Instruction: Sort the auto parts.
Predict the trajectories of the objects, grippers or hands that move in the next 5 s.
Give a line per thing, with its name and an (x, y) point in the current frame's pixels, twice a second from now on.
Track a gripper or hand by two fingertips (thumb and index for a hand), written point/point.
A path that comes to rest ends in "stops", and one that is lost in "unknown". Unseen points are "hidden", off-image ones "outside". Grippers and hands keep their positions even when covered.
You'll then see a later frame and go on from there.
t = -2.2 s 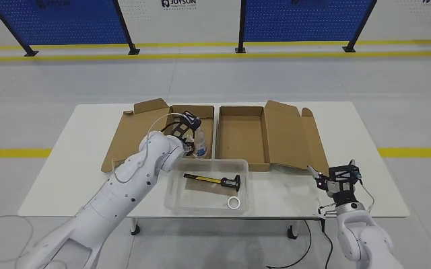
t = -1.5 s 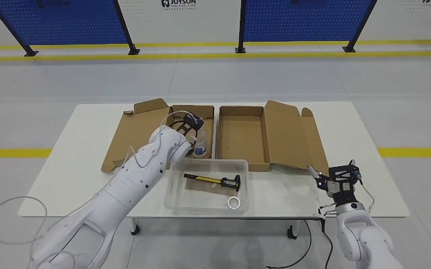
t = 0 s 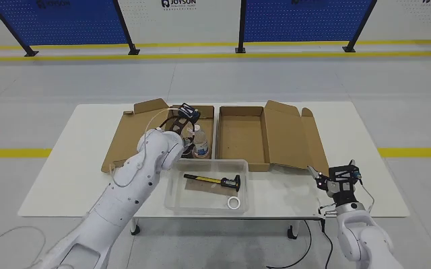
robot's left gripper: (177, 131)/(195, 142) (139, 137)/(178, 148) (111, 153)/(152, 156) stops
robot's right gripper: (312, 165)/(357, 161) (312, 165)/(357, 161) (312, 165)/(357, 161) (287, 159)/(329, 145) (250, 183)/(275, 147) (248, 197)/(264, 157) (246, 186)/(265, 147) (230, 178)/(246, 141) (230, 174)/(244, 137) (220, 181)/(232, 143) (216, 193)/(226, 161)

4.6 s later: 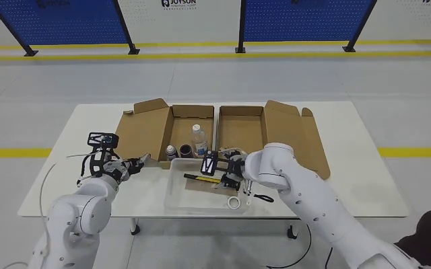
white tape roll: (234, 202) (234, 202) (234, 202) (234, 202) (234, 202) (236, 202) (240, 202) stops
clear plastic bin: (207, 186) (207, 186) (207, 186) (207, 186) (207, 186) (208, 187) (213, 188) (216, 189) stops
human hand: outside outside outside (430, 172)/(425, 164) (430, 172)/(423, 164) (430, 167)/(424, 159) (430, 165)/(422, 158) (429, 166)/(420, 159) (430, 167)/(421, 161) (430, 163)/(422, 156) (428, 162)/(416, 155)
robot's right gripper: (217, 185)/(228, 147) (217, 192)/(225, 165) (219, 196)/(226, 173) (224, 198)/(230, 182) (227, 202)/(234, 186) (230, 197)/(237, 182) (234, 199)/(241, 186) (236, 201)/(243, 187) (231, 203)/(238, 189) (231, 199)/(238, 185) (238, 196)/(242, 183)

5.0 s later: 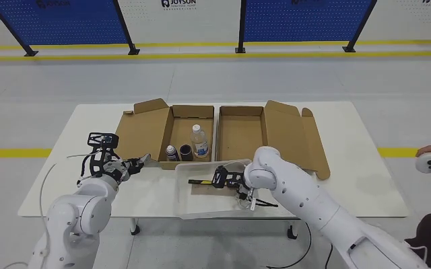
white tape roll: (243, 202) (243, 202) (245, 203) (245, 203) (242, 203) (237, 202) (235, 199) (228, 190) (223, 184) (218, 179) (225, 161)
human hand: (428, 162)/(416, 155) (430, 166)/(418, 159) (428, 166)/(417, 159) (427, 170)/(415, 162) (427, 171)/(416, 164) (428, 172)/(418, 165) (428, 167)/(419, 160) (430, 164)/(421, 157) outside outside outside
robot's right gripper: (238, 196)/(242, 183) (240, 200)/(243, 185) (243, 201)/(246, 187) (242, 204)/(246, 190) (238, 202)/(241, 191) (235, 199)/(236, 194) (232, 193)/(234, 188) (226, 183)/(228, 179) (218, 174)/(221, 170) (217, 170)/(220, 166) (221, 152)/(225, 148)

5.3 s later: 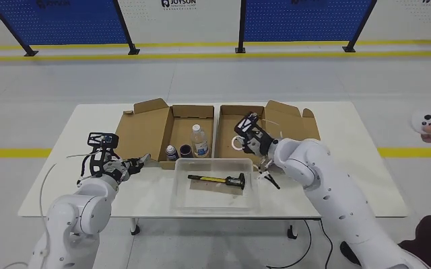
white tape roll: (238, 143) (265, 138) (264, 139) (262, 140) (258, 142) (254, 142) (251, 142) hidden hidden hidden (251, 142)
human hand: (422, 128)/(425, 122) (398, 122)/(413, 111) outside (422, 169)/(414, 154) (416, 174)/(406, 158) (415, 176)/(403, 160) outside outside outside outside outside
robot's right gripper: (240, 135)/(244, 131) (268, 131)/(272, 129) (268, 132)/(272, 130) (265, 133)/(269, 131) (260, 137)/(264, 135) (257, 140)/(264, 136) (250, 135)/(263, 125) (232, 156)/(253, 126) (220, 186)/(233, 152) (221, 189)/(234, 156) (226, 193)/(239, 162)

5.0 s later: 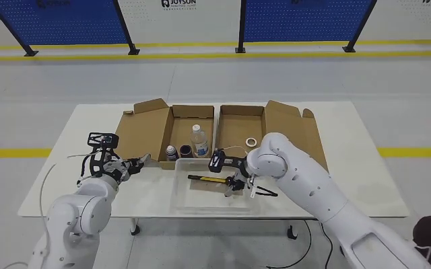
black and yellow caliper: (220, 180) (220, 180) (220, 180) (218, 181) (216, 182) (215, 183) (215, 183) (215, 183) (211, 181) (204, 177) (202, 165)
human hand: outside (430, 175)/(424, 166) (430, 179)/(420, 171) (430, 179)/(422, 171) (430, 180)/(423, 172) (430, 181)/(424, 173) (430, 183)/(425, 175) outside outside outside outside
robot's right gripper: (226, 193)/(239, 162) (227, 195)/(238, 167) (226, 198)/(238, 169) (225, 194)/(231, 176) (220, 195)/(227, 175) (225, 191)/(231, 176) (225, 188)/(231, 174) (225, 192)/(230, 178) (223, 186)/(226, 179) (214, 181)/(218, 174) (215, 174)/(219, 166)

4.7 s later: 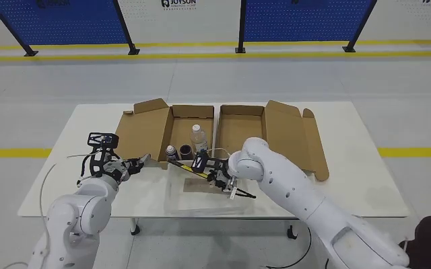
black and yellow caliper: (201, 175) (203, 159) (207, 152) (230, 128) (253, 122) (249, 130) (244, 134) (242, 146) stops
human hand: outside outside outside outside (399, 135)/(415, 123) (385, 146)/(399, 133) (388, 147)/(401, 133) (405, 132)/(421, 122) outside outside outside
robot's right gripper: (213, 180)/(216, 172) (217, 169)/(222, 161) (219, 165)/(224, 158) (234, 140)/(241, 135) (255, 132)/(262, 130) (251, 140)/(257, 138) (246, 144)/(256, 140) (244, 134)/(262, 127) (260, 128)/(291, 116) (268, 141)/(299, 127) (268, 141)/(299, 127)

